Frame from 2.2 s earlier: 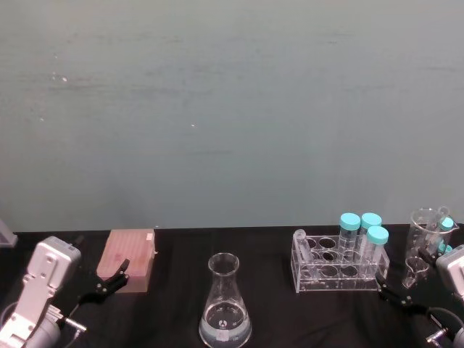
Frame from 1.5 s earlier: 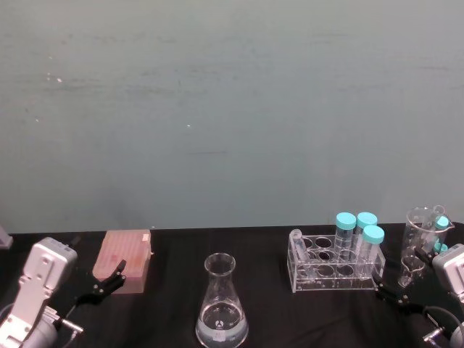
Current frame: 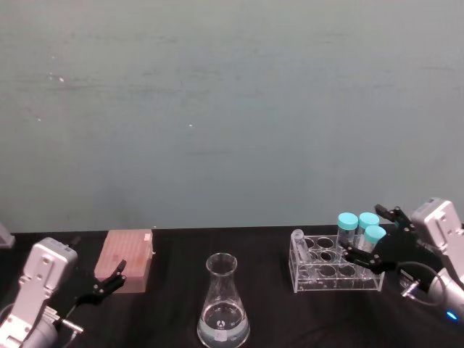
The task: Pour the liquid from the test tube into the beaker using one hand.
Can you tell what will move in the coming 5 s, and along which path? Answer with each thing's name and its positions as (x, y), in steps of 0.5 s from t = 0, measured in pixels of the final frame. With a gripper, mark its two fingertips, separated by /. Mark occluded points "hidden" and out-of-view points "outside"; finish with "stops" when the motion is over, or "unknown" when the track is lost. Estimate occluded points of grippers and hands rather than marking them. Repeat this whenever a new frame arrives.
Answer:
right gripper: (341, 244)/(377, 208) (318, 243)/(351, 210) (297, 243)/(329, 212) (288, 249)/(320, 218) (285, 256)/(316, 225) (286, 257)/(317, 226) (285, 256)/(317, 226) (283, 254)/(315, 225) (284, 252)/(312, 227) (288, 250)/(309, 231) (294, 249)/(308, 239)

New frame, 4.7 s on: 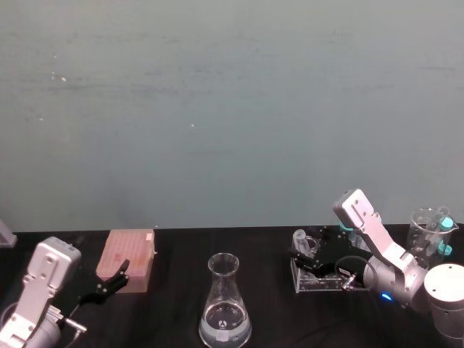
clear uncapped test tube: (307, 256) (309, 257) (309, 256) (309, 247) (310, 228) (306, 215) (294, 217) (283, 220) (276, 222) (269, 224) (263, 227)
right gripper: (289, 249)/(308, 232) (296, 249)/(308, 241) (296, 249)/(309, 241) (296, 239)/(308, 231) (296, 219)/(309, 211) (289, 205)/(303, 196) (274, 209)/(286, 198) (260, 216)/(268, 202) (255, 222)/(260, 208) (249, 228)/(251, 213) (244, 234)/(244, 218)

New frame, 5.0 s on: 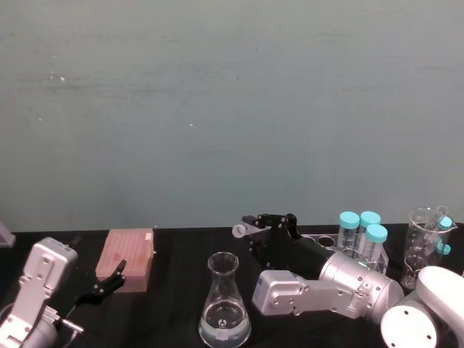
clear uncapped test tube: (263, 227) (259, 232) (255, 236) (256, 234) (253, 232) (251, 229) (250, 225) (252, 222) (252, 219) (251, 218) (263, 216)
right gripper: (244, 234)/(244, 218) (241, 243)/(241, 225) (244, 249)/(241, 231) (246, 247)/(243, 231) (245, 245)/(239, 229) (243, 242)/(237, 227) (242, 239)/(236, 225) (243, 235)/(236, 223) (243, 233)/(236, 220) (242, 232)/(235, 220) (252, 227)/(249, 212)

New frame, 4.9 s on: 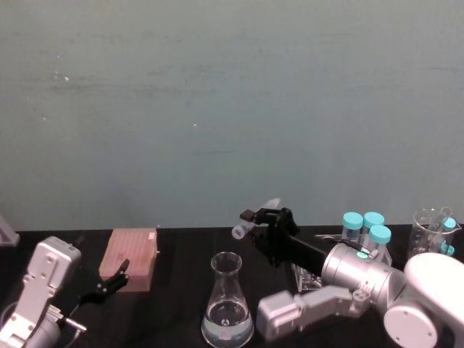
clear uncapped test tube: (258, 217) (284, 212) (305, 209) (306, 220) (305, 231) (301, 238) (302, 244) (304, 254) (306, 257) stops
right gripper: (247, 231)/(242, 215) (270, 212)/(276, 200) (289, 200)/(303, 192) (293, 212)/(307, 205) (292, 223)/(306, 215) (288, 231)/(303, 223) (286, 234)/(302, 224) (283, 237)/(300, 220) (280, 241)/(301, 216) (279, 242)/(304, 214) (280, 241)/(305, 212)

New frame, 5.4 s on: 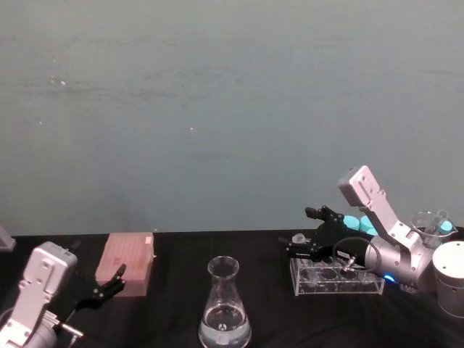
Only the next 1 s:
right gripper: (281, 240)/(307, 211) (289, 234)/(318, 207) (295, 230)/(326, 204)

